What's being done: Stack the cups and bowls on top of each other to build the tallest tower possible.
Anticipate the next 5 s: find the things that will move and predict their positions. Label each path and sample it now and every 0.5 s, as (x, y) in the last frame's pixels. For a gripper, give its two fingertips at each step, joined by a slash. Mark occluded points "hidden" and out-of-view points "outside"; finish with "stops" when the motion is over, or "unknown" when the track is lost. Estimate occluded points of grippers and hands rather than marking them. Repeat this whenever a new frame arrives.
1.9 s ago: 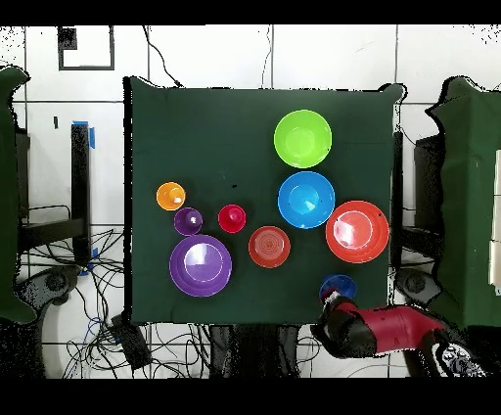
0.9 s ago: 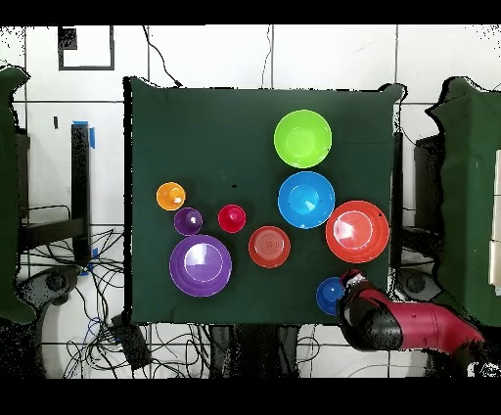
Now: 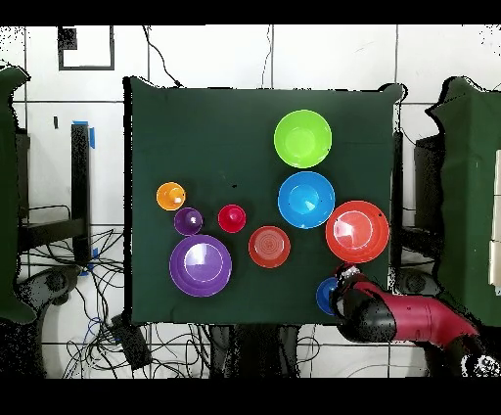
small dark blue cup: (335, 295) (335, 295) (335, 295) (335, 295) (337, 295) (336, 297) (334, 305) (337, 306) (343, 314) (349, 313) (354, 314)
robot gripper: (338, 283)/(347, 289) (332, 281)/(340, 287) (327, 282)/(336, 288) (323, 287)/(331, 292) (317, 294)/(326, 298) (316, 298)/(324, 302) (316, 303)/(321, 306) (319, 303)/(325, 306) (325, 309)/(331, 312) (332, 307)/(337, 310) (338, 305)/(343, 309)

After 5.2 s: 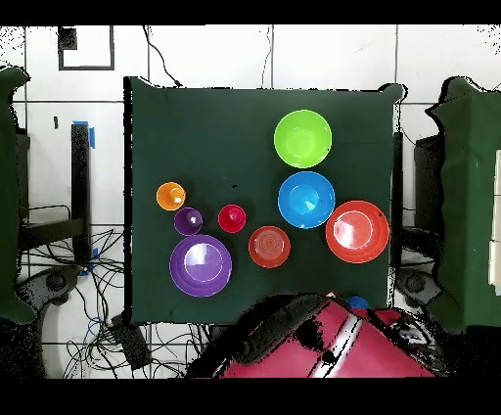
small dark blue cup: (355, 314) hidden hidden (337, 309) (329, 309) (314, 305) (306, 302) (309, 311) (317, 325) (313, 331) (303, 324)
robot gripper: (341, 304)/(345, 308) (344, 301)/(348, 306) (342, 297)/(345, 301) (338, 296)/(340, 301) (330, 297)/(330, 303) (317, 294)/(317, 299) (309, 291)/(308, 296) (313, 300)/(310, 305) (322, 314)/(318, 319) (318, 320)/(314, 325) (310, 312)/(306, 317)

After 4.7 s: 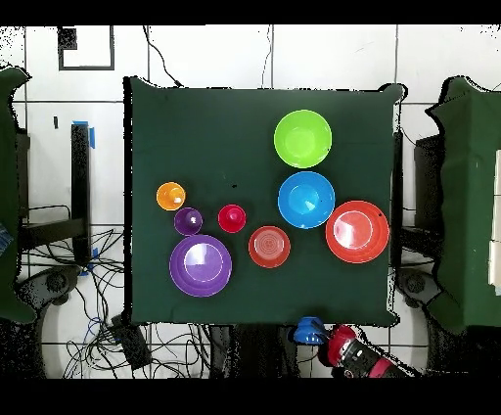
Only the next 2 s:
small dark blue cup: (310, 331) (301, 321) (295, 317) (287, 317) (285, 317)
robot gripper: (315, 321)/(312, 326) (308, 309)/(304, 313) (303, 305)/(299, 310) (296, 304)/(292, 309) (294, 303)/(290, 307)

